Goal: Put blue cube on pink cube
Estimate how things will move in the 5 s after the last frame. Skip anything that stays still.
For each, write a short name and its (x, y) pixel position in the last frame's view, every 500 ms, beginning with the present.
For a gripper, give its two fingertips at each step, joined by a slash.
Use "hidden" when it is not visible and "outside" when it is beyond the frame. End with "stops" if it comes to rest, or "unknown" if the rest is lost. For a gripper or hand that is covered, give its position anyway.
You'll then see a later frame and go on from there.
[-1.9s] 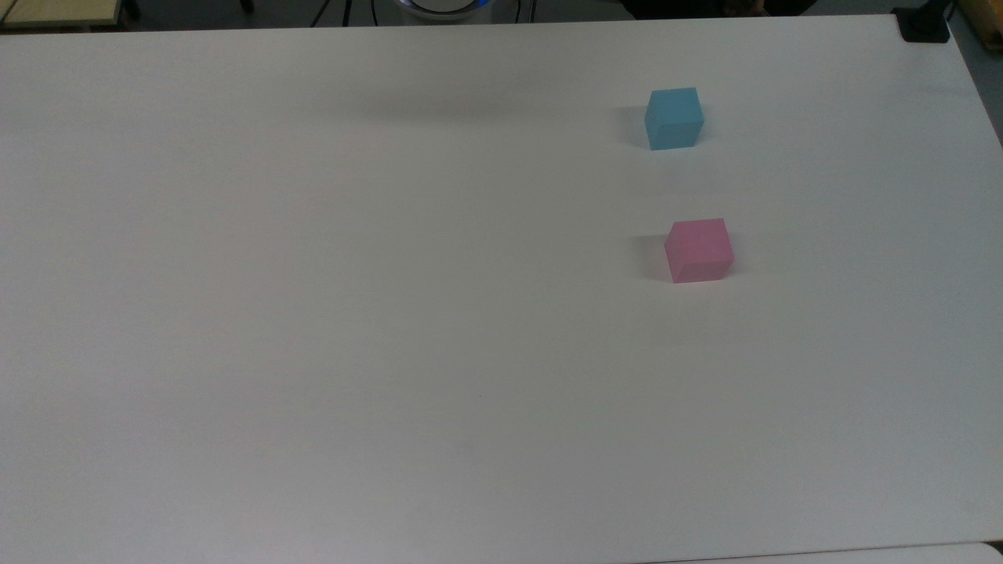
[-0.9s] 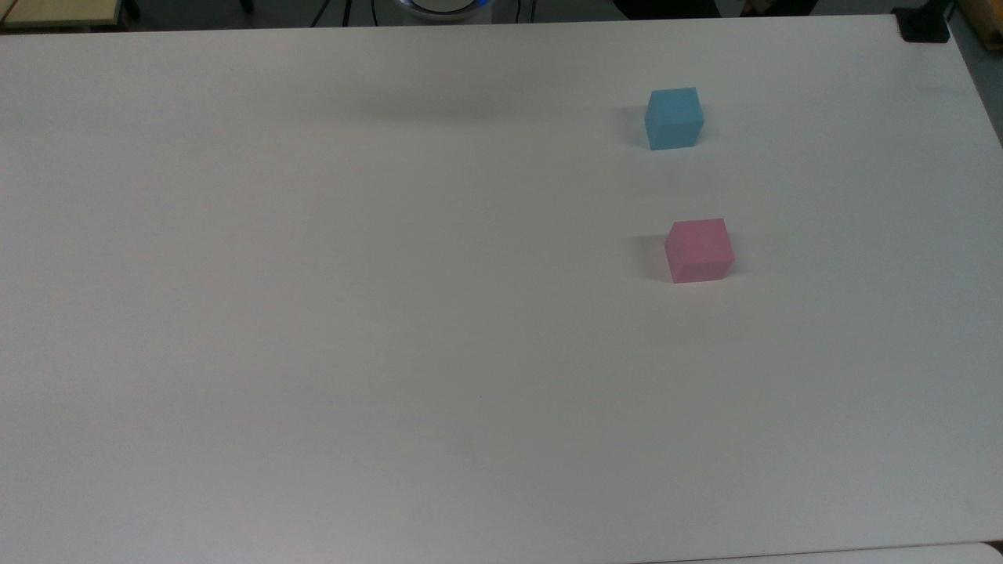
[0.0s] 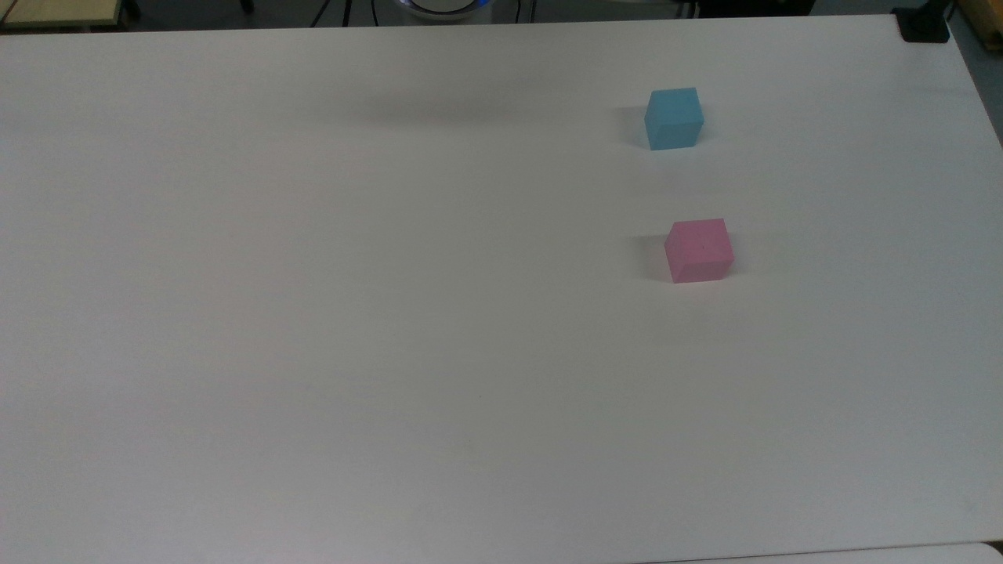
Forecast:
robot gripper: outside outside outside outside outside outside outside (514, 53)/(602, 49) (618, 48)/(696, 42) (645, 74)/(715, 67) (644, 92)/(711, 85)

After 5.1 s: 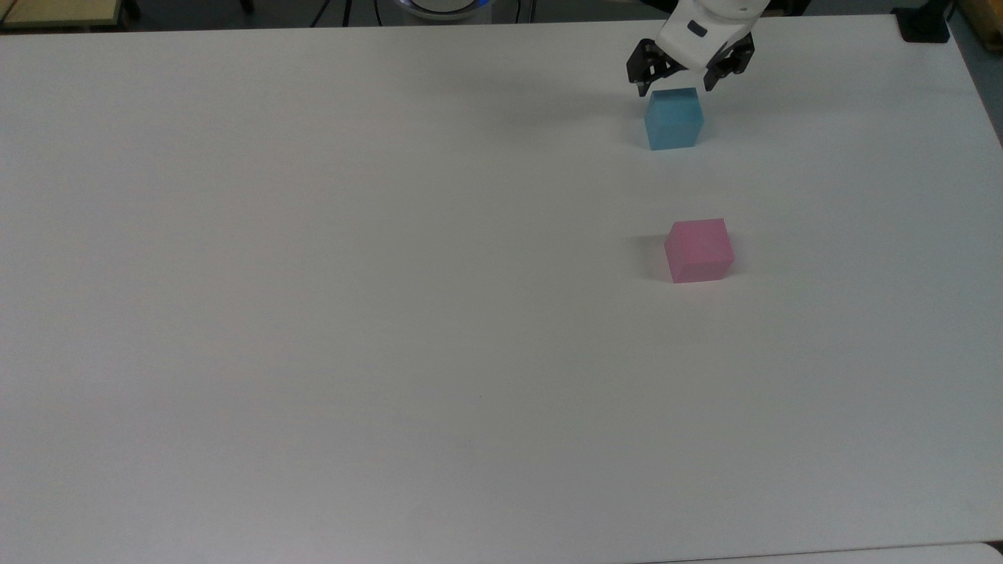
blue cube: (674, 119) (673, 120) (667, 117) (658, 108) (662, 100) (675, 117) (693, 167) (710, 201) (720, 213) (715, 219) (708, 222)
robot gripper: (643, 96)/(708, 89) (642, 113)/(701, 108) (642, 114)/(694, 105) (632, 105)/(686, 95) (633, 96)/(692, 84) (647, 113)/(708, 99) (665, 164)/(725, 151) (682, 198)/(741, 186) (692, 210)/(750, 197) (686, 213)/(747, 204) (676, 214)/(751, 208)

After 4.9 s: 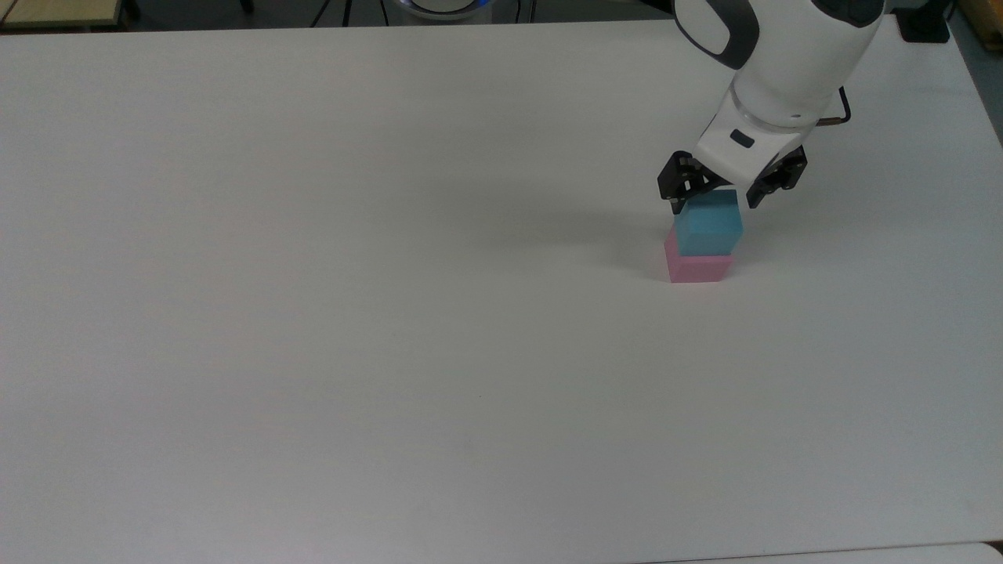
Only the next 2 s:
robot gripper: (677, 213)/(751, 207) (655, 192)/(737, 190) (569, 90)/(669, 100) outside outside

